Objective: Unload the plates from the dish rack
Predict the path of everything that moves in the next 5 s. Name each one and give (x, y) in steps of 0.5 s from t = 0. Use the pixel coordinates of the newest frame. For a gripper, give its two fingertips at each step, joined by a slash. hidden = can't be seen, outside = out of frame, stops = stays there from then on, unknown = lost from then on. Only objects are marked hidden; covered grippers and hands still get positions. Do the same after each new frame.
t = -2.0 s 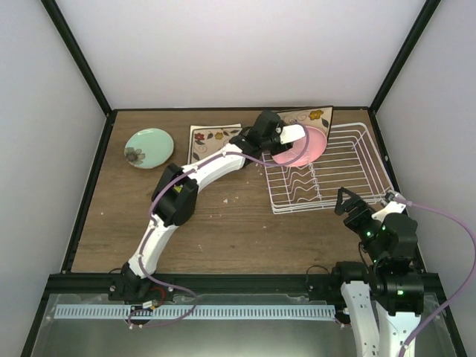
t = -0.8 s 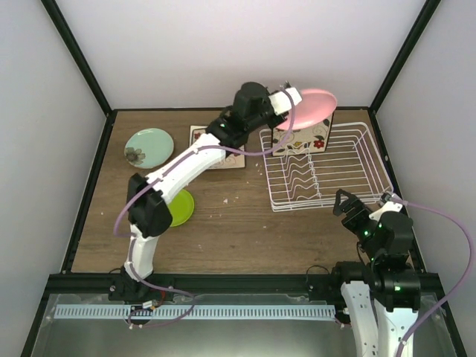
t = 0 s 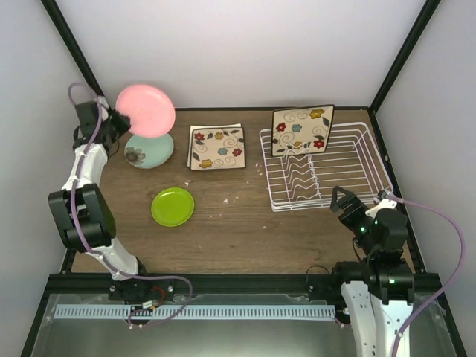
pink round plate: (146, 111) (147, 131) (148, 143) (144, 150) (141, 152) stops
mint round plate with flower: (149, 148) (149, 148) (149, 148) (144, 152) (141, 154) hidden hidden hidden hidden hidden hidden
robot's left gripper: (127, 118)/(128, 117) (132, 146)/(133, 144) (132, 155)/(133, 151) (125, 163)/(133, 147) (115, 165)/(127, 149) (105, 120)/(122, 104) (241, 97)/(252, 100) (264, 103)/(272, 109) (275, 110)/(283, 117) (280, 115)/(282, 117) (281, 115)/(282, 116)

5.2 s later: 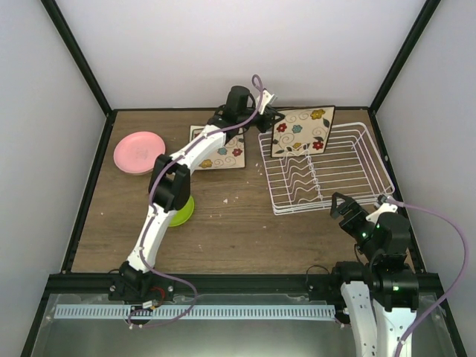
square floral plate: (301, 132) (301, 132) (303, 131) (296, 117) (186, 69) (197, 107) (207, 134) (215, 142) (217, 146) stops
white wire dish rack: (325, 169) (321, 173) (321, 177) stops
robot's left gripper: (282, 115)/(283, 116) (282, 113)/(283, 114) (289, 111)/(290, 113) (281, 94)/(282, 95) (150, 61)/(151, 60) (168, 95)/(169, 94) (181, 118)/(181, 117) (190, 126)/(191, 125) (193, 132)/(195, 130) (191, 136)/(197, 128) (187, 137)/(199, 125)

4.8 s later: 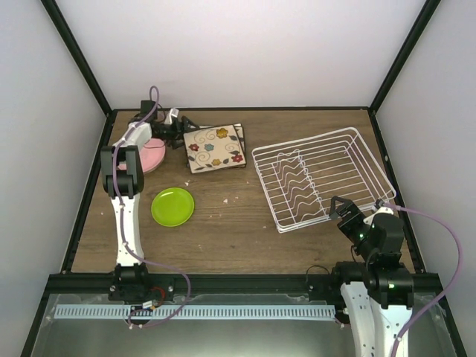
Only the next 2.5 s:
robot's left gripper: (189, 140)/(199, 128) (187, 136)/(199, 124) (189, 131)/(205, 123) (186, 127)/(204, 122) (165, 103)/(189, 104) (155, 137)/(180, 139)
robot's right gripper: (334, 198)/(352, 216) (334, 198)/(352, 216) (334, 197)/(351, 216) (333, 196)/(351, 215) (330, 177)/(352, 192) (289, 157)/(312, 163)

